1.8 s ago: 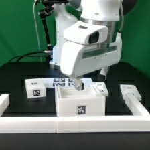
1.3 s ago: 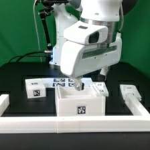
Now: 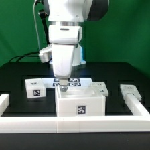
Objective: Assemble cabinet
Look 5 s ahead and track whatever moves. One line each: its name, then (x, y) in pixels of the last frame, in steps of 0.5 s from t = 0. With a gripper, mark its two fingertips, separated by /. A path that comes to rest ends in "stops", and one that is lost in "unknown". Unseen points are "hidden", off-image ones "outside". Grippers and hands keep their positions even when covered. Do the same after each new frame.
white cabinet body: (80, 101) (80, 101) (80, 101) (80, 101) (80, 101) (80, 101) (79, 101) (78, 100) (87, 101) (101, 101) (111, 104)
gripper: (64, 90)/(65, 81) (67, 91)/(66, 82) (77, 87)/(73, 78) (78, 89)/(74, 79) (85, 95)/(80, 84) (84, 96)/(81, 87) (83, 92)/(82, 91) (82, 92)/(82, 91) (90, 93)/(90, 92) (105, 93)/(105, 92) (115, 97)/(114, 96)

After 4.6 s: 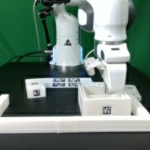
white cabinet body: (104, 101) (113, 104) stops
white cabinet door: (131, 92) (131, 92) (131, 92) (131, 92) (131, 92) (131, 92) (131, 92) (131, 92) (131, 92) (130, 92) (125, 87)
gripper: (109, 93)/(108, 93) (116, 98)/(116, 97) (118, 99)/(118, 98) (118, 99)/(113, 90) (115, 81)/(111, 73) (123, 82)/(121, 74) (126, 84)/(124, 77) (130, 90)/(127, 82) (130, 90)/(129, 84) (129, 88)/(129, 87) (124, 83)/(124, 82)

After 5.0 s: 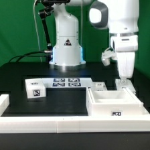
white cabinet door: (125, 87) (120, 86) (115, 84) (112, 83) (113, 83) (114, 83) (115, 85) (115, 86) (117, 89) (117, 89) (120, 93)
gripper: (124, 83)/(124, 82) (112, 79)/(111, 78) (111, 79)/(111, 78) (111, 79)/(111, 79) (112, 79)/(112, 78) (112, 79)/(112, 79) (114, 81)/(113, 80) (114, 81)/(113, 81) (116, 85)/(115, 84) (116, 85)/(115, 84) (118, 89)/(117, 88)

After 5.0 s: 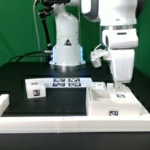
white cabinet door: (120, 93) (121, 96) stops
gripper: (118, 89)/(117, 88) (119, 93)/(118, 92) (119, 93)/(118, 92) (119, 87)/(115, 78) (108, 71)/(107, 65) (108, 72)/(106, 66) (99, 75)/(98, 69) (99, 77)/(98, 70) (99, 87)/(99, 79) (99, 89)/(99, 82) (99, 87)/(99, 86)

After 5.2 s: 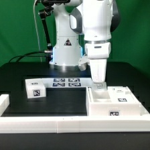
white cabinet door: (100, 89) (99, 88) (96, 81) (96, 80) (96, 81) (96, 82) (97, 83) (96, 83) (96, 83) (97, 85) (98, 86)
gripper: (99, 87)/(99, 86) (98, 85)/(98, 84) (96, 78)/(96, 77) (97, 77)/(97, 76) (97, 77)/(97, 76) (96, 79)/(96, 78) (97, 80)/(97, 79) (97, 80)/(97, 79) (96, 80)/(96, 79) (96, 80)/(96, 80) (97, 82)/(97, 82)

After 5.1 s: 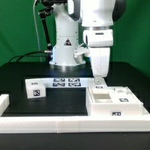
white cabinet door: (98, 86) (99, 87) (100, 89) (101, 92) (102, 94) (102, 95) stops
gripper: (97, 83)/(97, 82) (98, 84)/(98, 83) (99, 87)/(99, 86) (100, 90)/(100, 89) (101, 93)/(101, 92) (101, 93)/(101, 93) (103, 96)/(100, 89) (98, 89)/(98, 81) (88, 77)/(97, 73) (86, 78)/(97, 74) (85, 79)/(107, 75)

